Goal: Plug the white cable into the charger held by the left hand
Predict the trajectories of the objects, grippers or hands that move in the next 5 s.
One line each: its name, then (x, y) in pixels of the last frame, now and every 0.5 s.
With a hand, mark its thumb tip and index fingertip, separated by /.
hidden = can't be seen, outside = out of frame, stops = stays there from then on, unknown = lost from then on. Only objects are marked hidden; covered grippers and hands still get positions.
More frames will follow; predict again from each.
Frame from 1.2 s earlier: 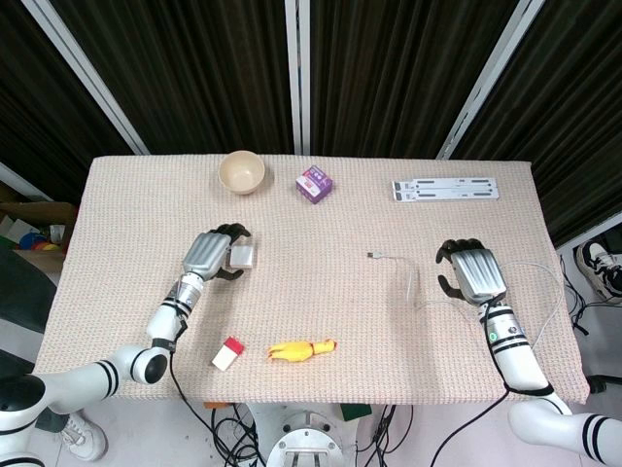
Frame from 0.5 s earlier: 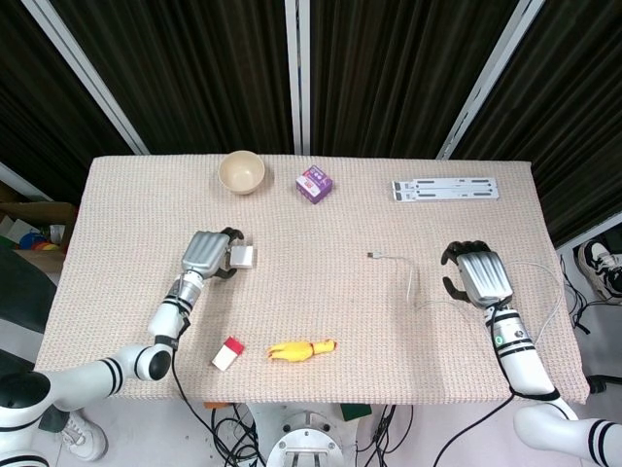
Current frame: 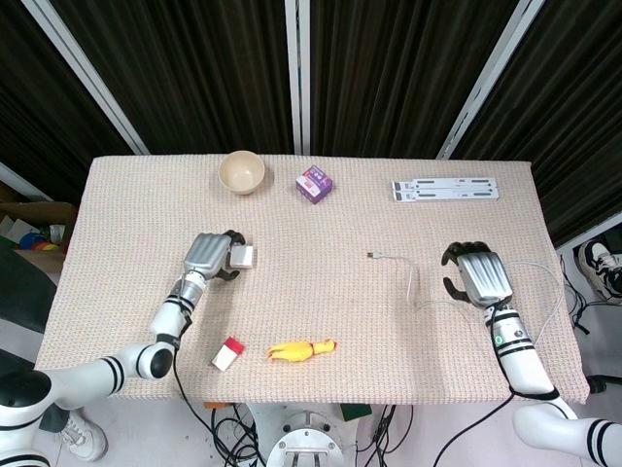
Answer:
white charger: (242, 256) (242, 256) (243, 255) (249, 257) (255, 261) (255, 262) (255, 263) (253, 264) (252, 262) (252, 257) (258, 255)
left robot hand: (239, 271)/(243, 243) (242, 270)/(243, 245) (247, 268)/(245, 245) (253, 269)/(250, 246) (259, 273)/(256, 250) (260, 274)/(257, 251) (259, 275)/(256, 252) (258, 275)/(255, 253) (257, 274)/(254, 251) (257, 270)/(254, 246) (262, 267)/(261, 243)
right robot hand: (445, 278)/(443, 264) (446, 277)/(444, 264) (441, 273)/(440, 259) (417, 265)/(416, 249) (381, 261)/(380, 241) (375, 260)/(373, 244) (375, 260)/(374, 248) (373, 259)/(372, 247) (369, 255)/(368, 245) (363, 254)/(363, 246) (348, 263)/(346, 255)

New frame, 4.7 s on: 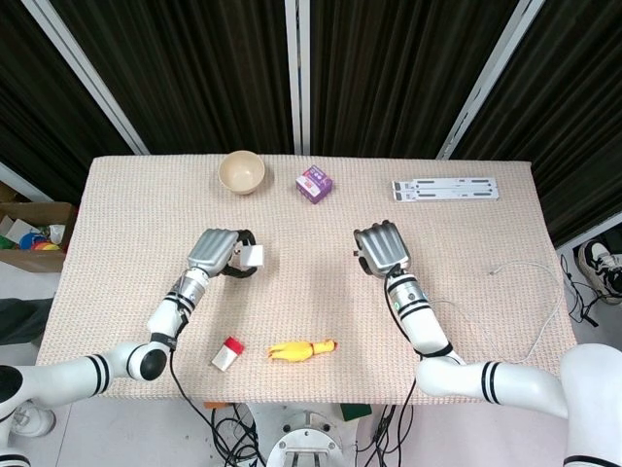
white charger: (252, 256) (262, 254) (279, 252) (286, 253) (287, 254) (290, 255) (289, 254) (289, 255) (288, 256) (286, 255) (279, 254)
white USB cable: (468, 309) (461, 309) (450, 308) (447, 307) (445, 307) (443, 307) (442, 306) stops
left robot hand: (257, 269)/(254, 244) (266, 267)/(265, 242) (282, 266)/(283, 240) (289, 267)/(290, 240) (290, 268)/(291, 242) (293, 269)/(293, 243) (293, 268)/(293, 242) (293, 269)/(293, 243) (292, 269)/(292, 244) (291, 269)/(291, 244) (284, 268)/(284, 243)
right robot hand: (361, 257)/(359, 248) (339, 268)/(338, 259) (317, 259)/(316, 251) (311, 259)/(310, 251) (309, 261)/(308, 252) (306, 261)/(305, 253) (304, 261)/(303, 252) (302, 262)/(301, 253) (303, 262)/(301, 250) (306, 266)/(299, 235) (315, 269)/(305, 222)

